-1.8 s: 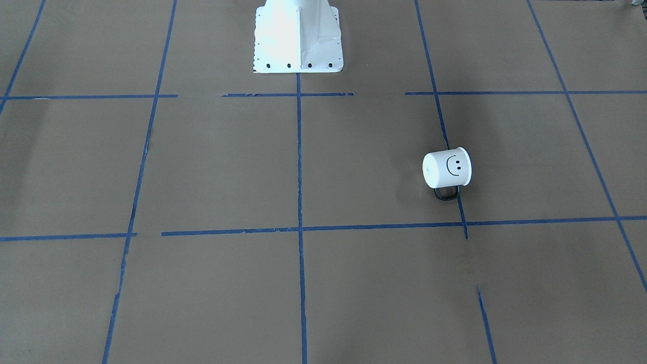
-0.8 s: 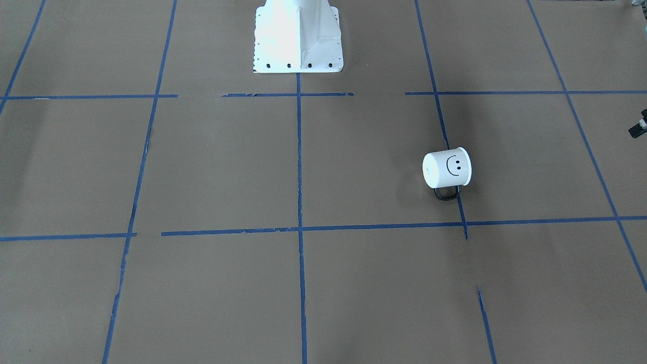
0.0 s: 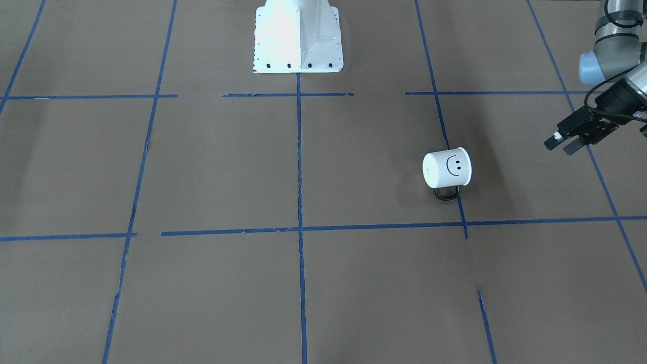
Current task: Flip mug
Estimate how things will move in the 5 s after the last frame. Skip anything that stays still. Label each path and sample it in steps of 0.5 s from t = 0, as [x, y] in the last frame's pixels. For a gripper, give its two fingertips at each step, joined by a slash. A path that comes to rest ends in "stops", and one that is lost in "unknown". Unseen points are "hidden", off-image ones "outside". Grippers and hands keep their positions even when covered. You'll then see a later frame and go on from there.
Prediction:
white smiley mug with black handle: [447, 170] [447, 170] [447, 170] [447, 170] [446, 170] [445, 170] [444, 171] [436, 171] [423, 171] [408, 171] [349, 178]
robot's left gripper: [567, 152]/[548, 147] [522, 157]/[510, 150] [484, 157]/[482, 147] [478, 161]/[472, 146] [466, 169]/[459, 155] [455, 173]/[448, 160] [450, 173]/[445, 162] [445, 167]/[445, 166] [438, 160]/[437, 159] [406, 166]/[406, 165] [343, 181]/[342, 181]

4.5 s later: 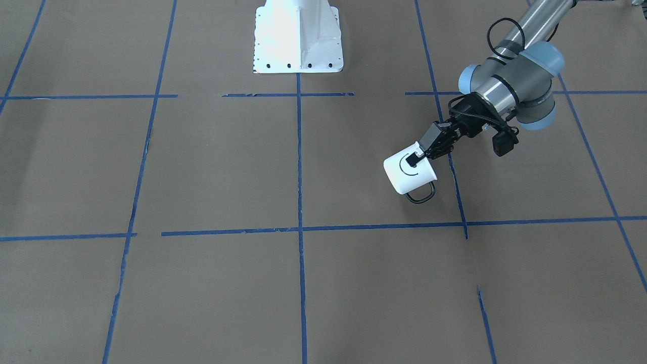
white smiley mug with black handle: [409, 171] [350, 178] [318, 175] [304, 166] [305, 161] [304, 159] [302, 157] stops
robot's left gripper: [407, 166]/[406, 165] [345, 181]/[343, 181] [295, 176]/[292, 177] [289, 174]/[287, 175] [292, 169]/[290, 170] [291, 167]/[289, 168] [289, 166]/[287, 167] [291, 161]/[280, 167] [298, 141]/[264, 155] [356, 138]/[316, 147] [501, 133]/[453, 136]

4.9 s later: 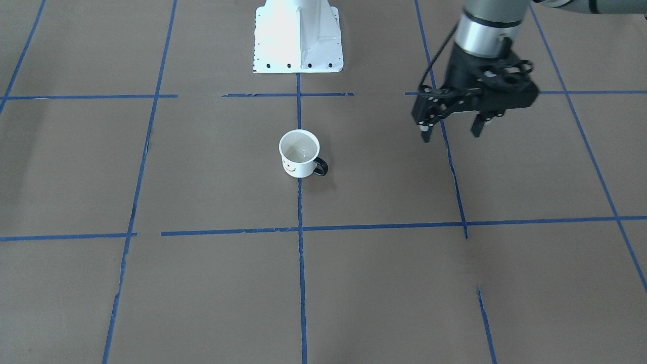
robot's left gripper: [473, 135]/[427, 139] [646, 124]/[589, 120] outside outside outside outside outside outside outside stops

